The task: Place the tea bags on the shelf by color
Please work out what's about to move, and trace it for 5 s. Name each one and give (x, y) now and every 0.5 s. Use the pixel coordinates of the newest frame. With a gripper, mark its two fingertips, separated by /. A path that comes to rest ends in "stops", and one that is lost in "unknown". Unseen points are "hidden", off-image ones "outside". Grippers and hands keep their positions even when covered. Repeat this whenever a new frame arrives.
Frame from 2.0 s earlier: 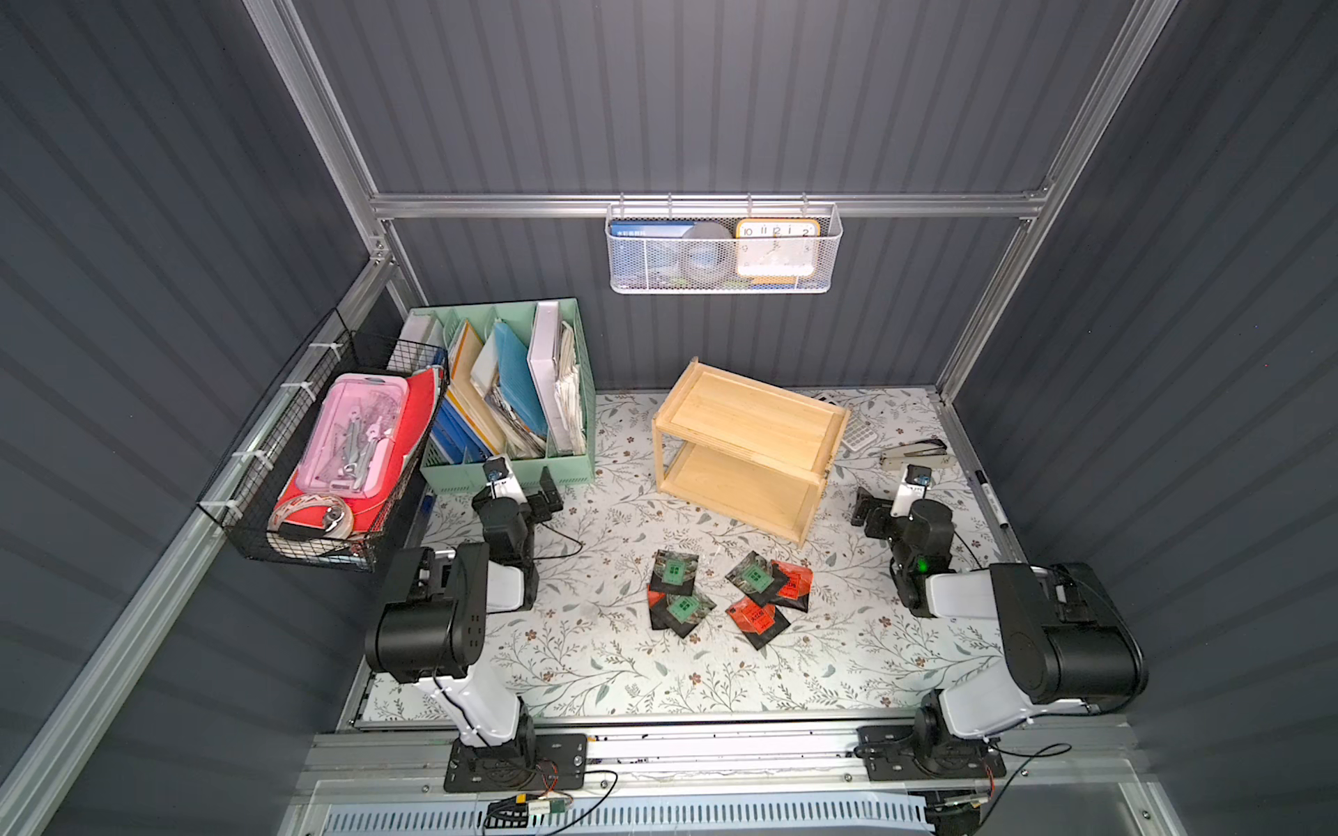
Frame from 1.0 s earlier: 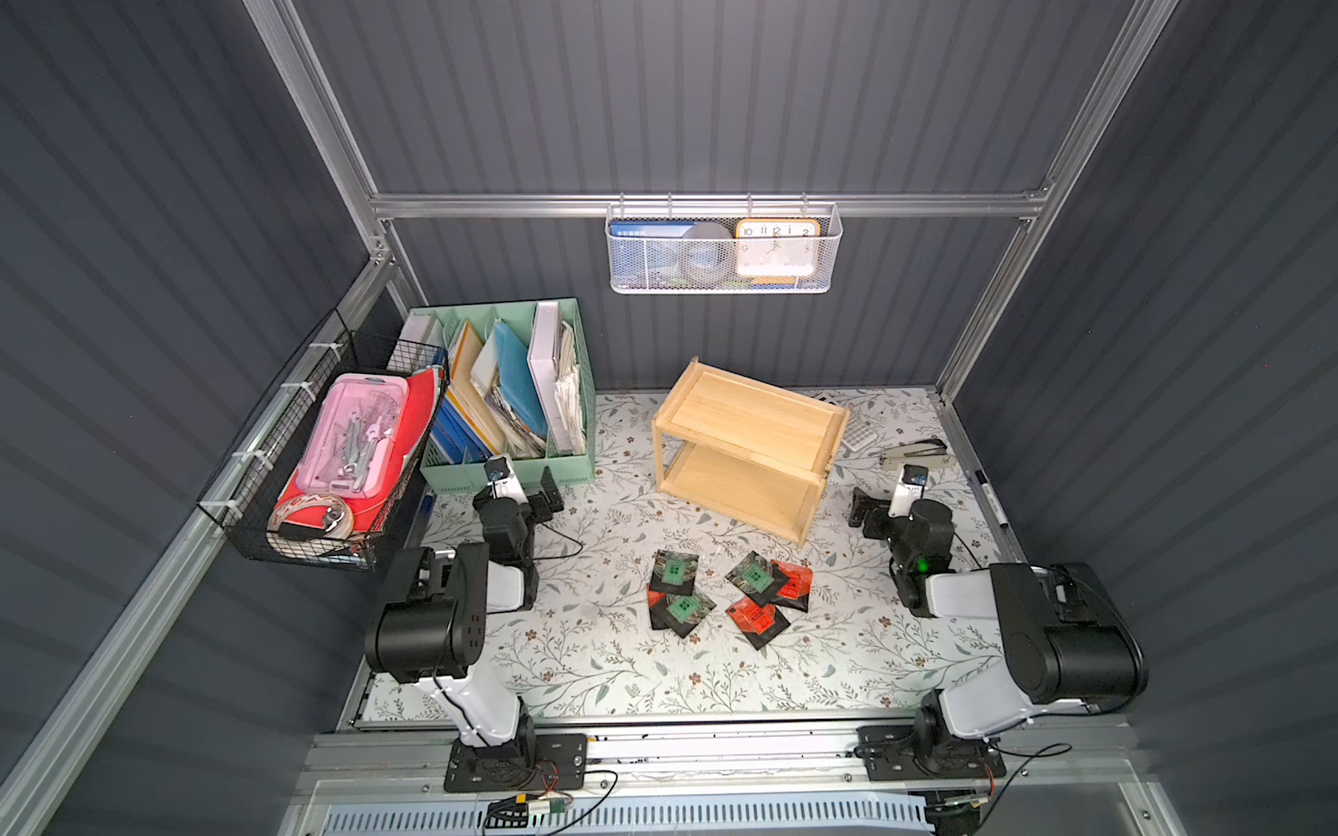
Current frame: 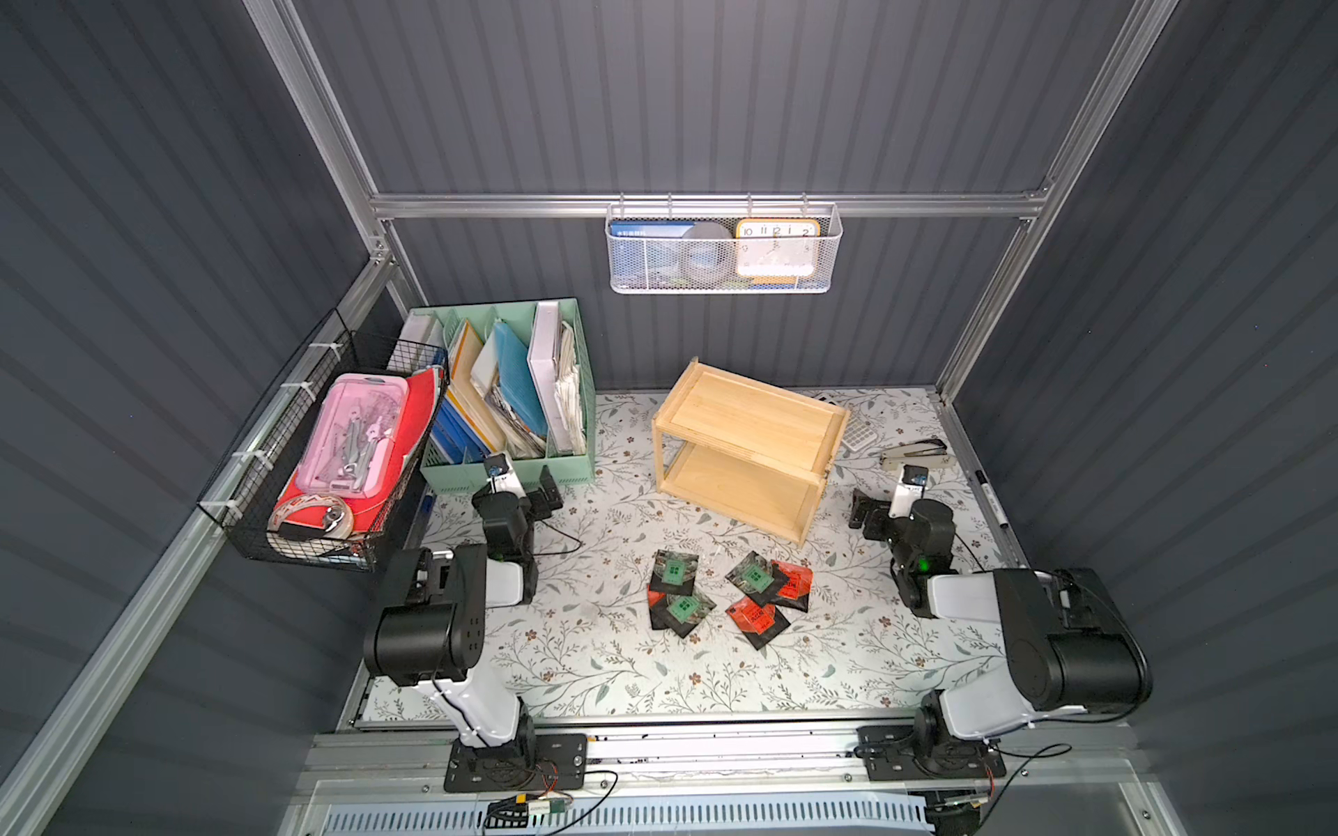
robot's left gripper: (499, 479)/(547, 468) (483, 444)/(530, 421) (522, 497)/(560, 469) (574, 521)/(609, 493) (591, 531)/(623, 501) (605, 537)/(635, 508) (612, 543)/(642, 513) (613, 545)/(643, 515) (617, 550)/(647, 520) stops
robot's right gripper: (855, 493)/(902, 495) (887, 465)/(937, 479) (862, 529)/(901, 550) (803, 577)/(843, 593) (753, 573)/(796, 586) (726, 573)/(768, 591) (701, 568)/(734, 587) (690, 575)/(710, 586) (690, 577)/(701, 582) stops

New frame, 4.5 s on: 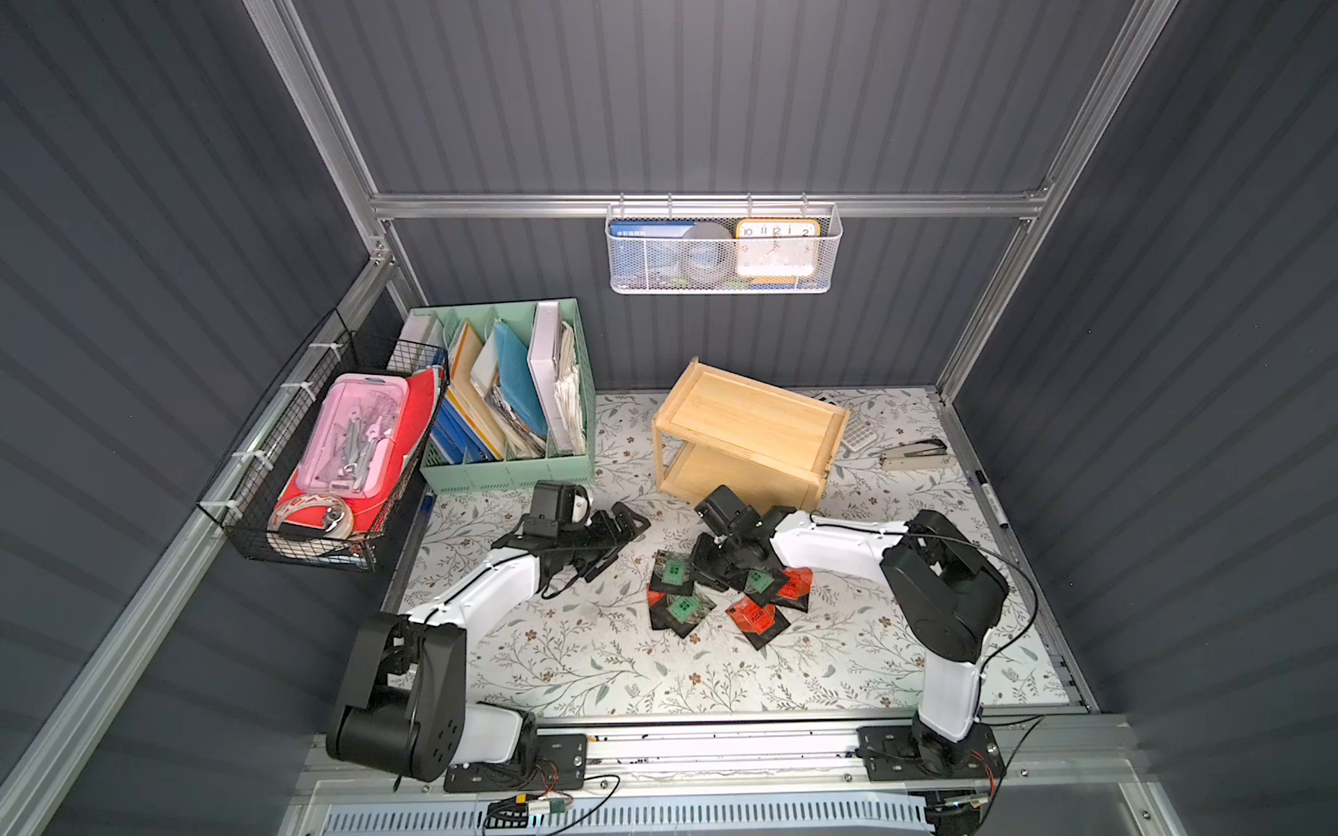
robot's right gripper: (691, 576)/(698, 580) (688, 576)/(695, 580) (678, 575)/(684, 578) (674, 573)/(682, 577) (676, 560)/(684, 563) stops

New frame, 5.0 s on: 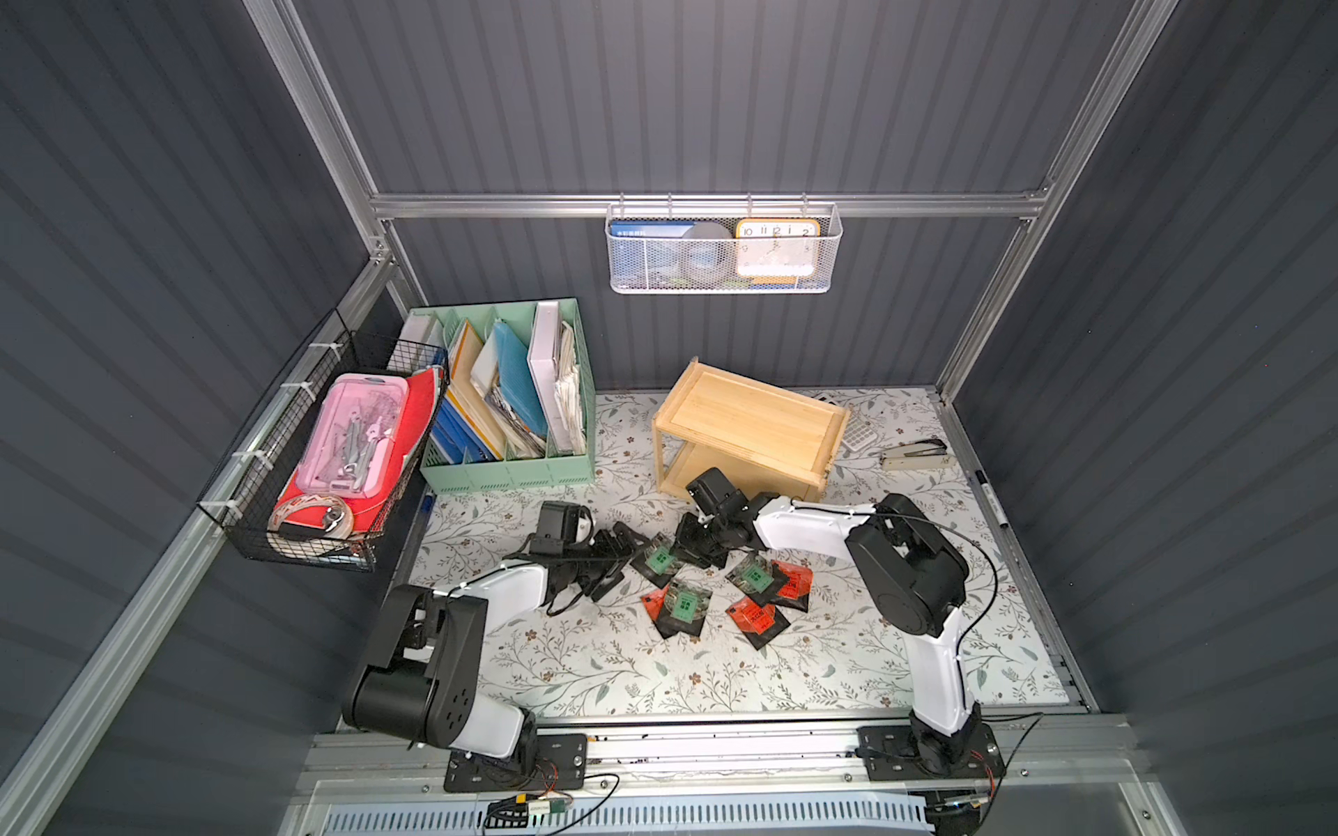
green tea bag: (659, 560) (661, 558) (661, 557) (661, 556) (661, 558) (662, 556) (663, 556) (660, 545) (659, 528) (662, 514) (668, 505)
robot's left gripper: (623, 574)/(649, 544) (628, 564)/(651, 538) (634, 559)/(656, 536) (639, 562)/(657, 542) (641, 567)/(656, 549) (647, 560)/(653, 552) (649, 556)/(649, 556) (646, 547)/(646, 547) (642, 529)/(642, 529) (645, 514)/(645, 514) (650, 506)/(650, 506)
robot's right gripper: (671, 552)/(679, 556) (673, 550)/(681, 554) (673, 550)/(681, 554) (671, 550)/(679, 554) (671, 550)/(679, 554) (671, 550)/(679, 554) (670, 549)/(679, 554) (668, 538)/(681, 545) (671, 522)/(686, 529) (713, 511)/(737, 518) (764, 494)/(793, 502)

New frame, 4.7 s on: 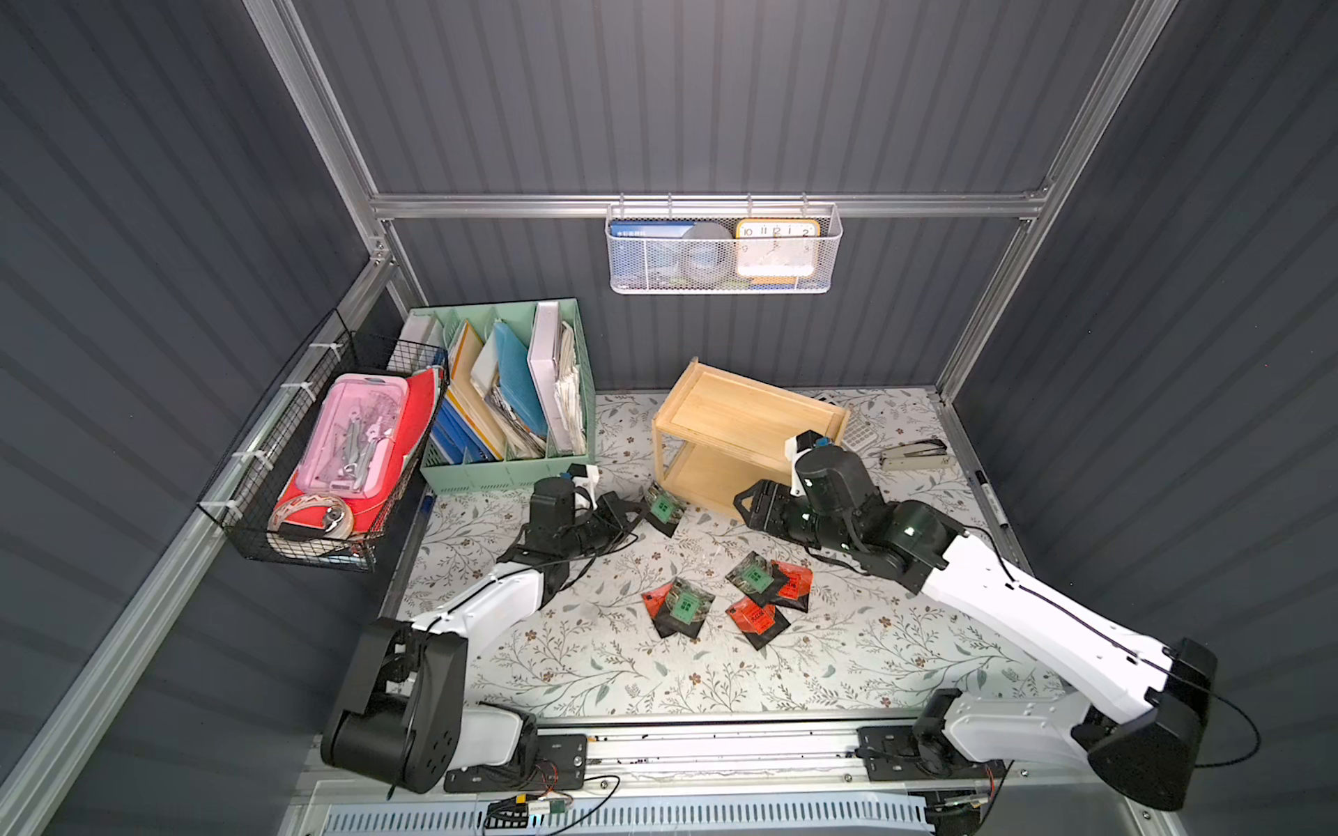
green tea bag: (663, 508) (672, 503) (682, 497) (687, 488) stops
robot's left gripper: (647, 509)/(647, 509) (656, 508)/(656, 508) (669, 499)/(669, 499) (674, 489)/(674, 489) (679, 484)/(679, 484) (681, 481)/(681, 481) (680, 482)/(684, 473) (679, 484)/(685, 471) (678, 482)/(684, 467) (669, 485)/(678, 468) (659, 498)/(672, 478)
robot's right gripper: (736, 501)/(763, 508) (773, 495)/(803, 503) (794, 497)/(824, 506) (803, 501)/(834, 511) (812, 501)/(843, 512) (819, 501)/(851, 513) stops

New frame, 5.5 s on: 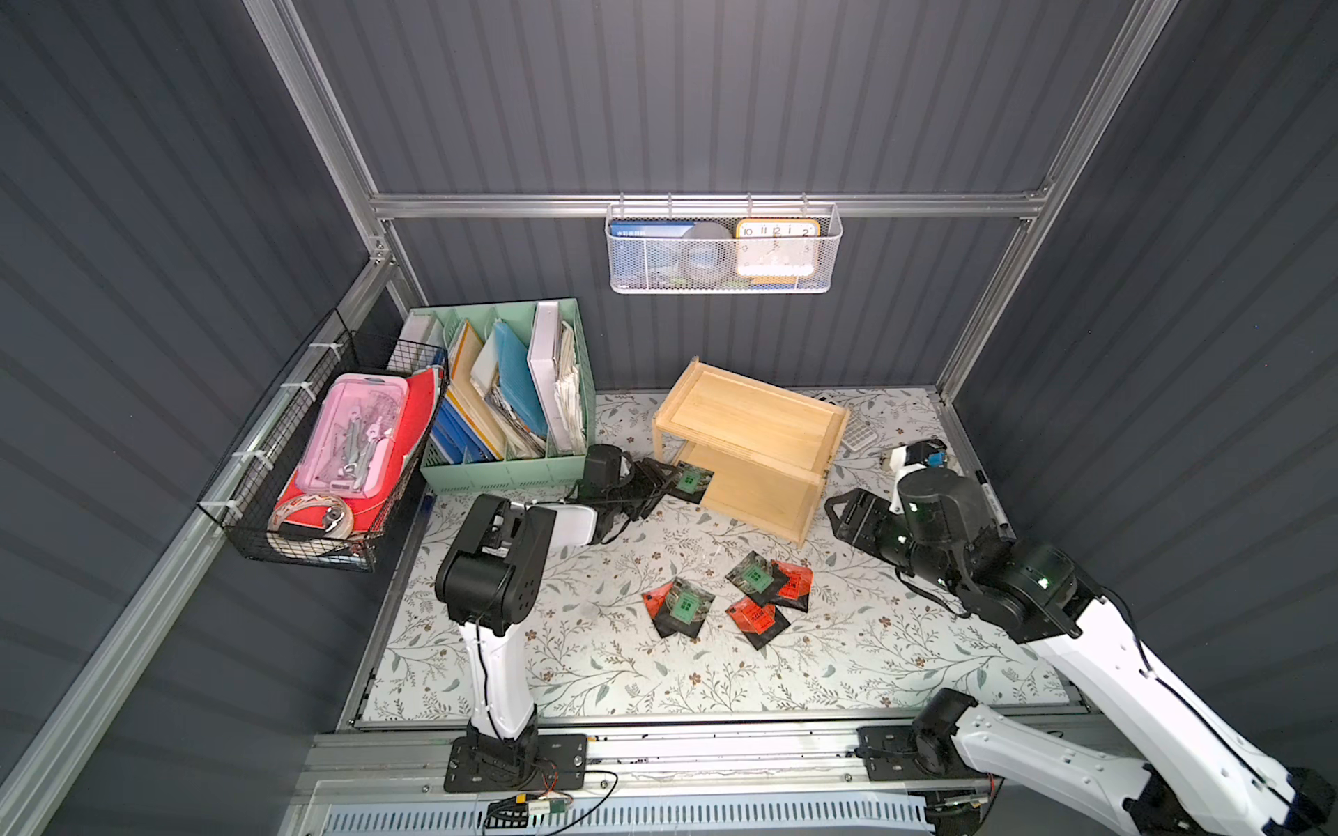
robot's left gripper: (666, 491)/(678, 471) (668, 488)/(680, 468) (667, 494)/(679, 474) (668, 497)/(681, 477) (670, 493)/(684, 473) (664, 512)/(679, 490) (649, 529)/(671, 505) (630, 568)/(658, 539) (627, 583)/(655, 552) stops
robot's right gripper: (828, 503)/(858, 516) (830, 503)/(860, 516) (827, 503)/(858, 516) (826, 503)/(857, 516) (827, 503)/(857, 516) (806, 514)/(837, 525) (760, 566)/(788, 574) (702, 592)/(727, 598) (687, 602)/(707, 606) stops

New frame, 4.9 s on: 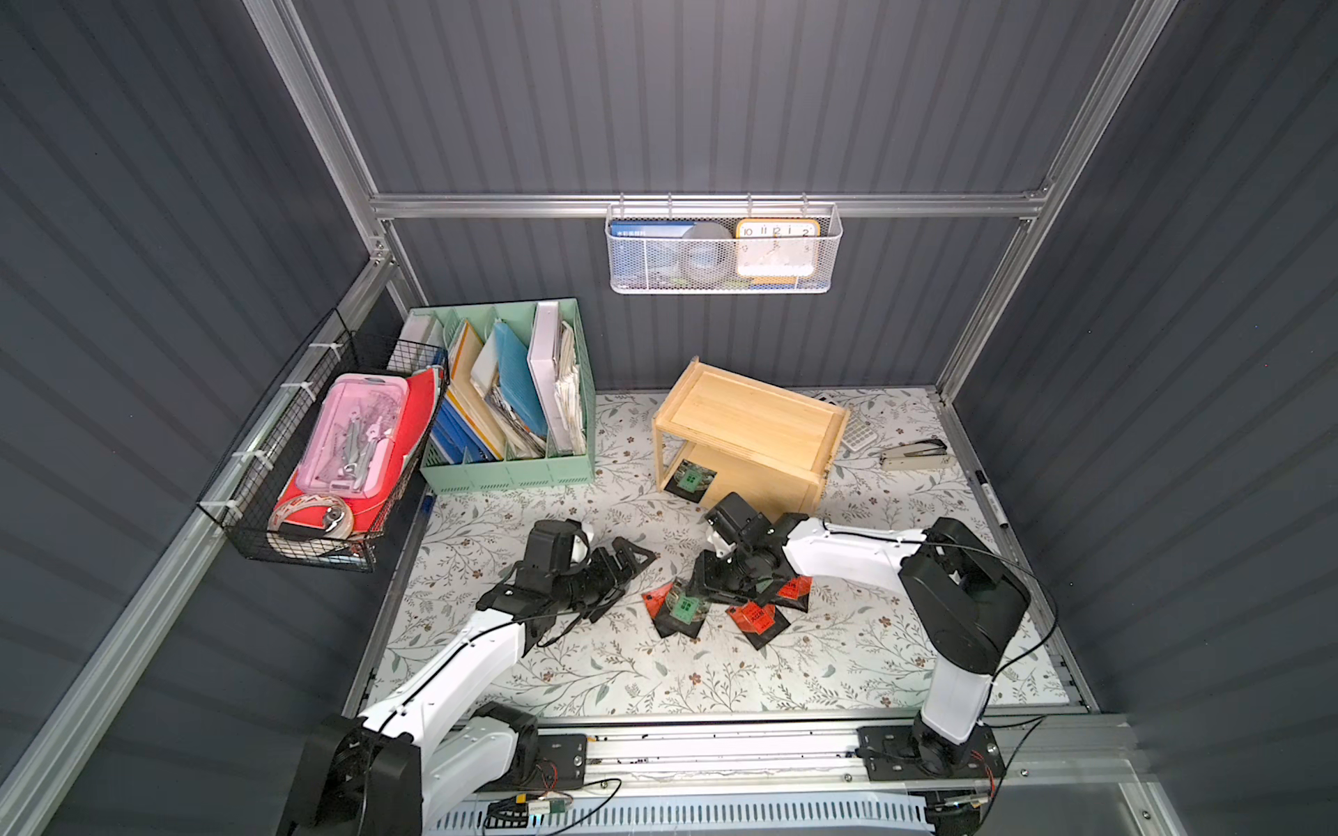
robot's left gripper: (624, 589)/(652, 557) (625, 593)/(652, 561) (628, 597)/(652, 566) (633, 608)/(652, 578) (640, 608)/(656, 581) (645, 612)/(661, 587) (647, 618)/(663, 593) (658, 622)/(670, 603) (659, 620)/(663, 612) (658, 614)/(661, 610) (658, 609)/(658, 609)

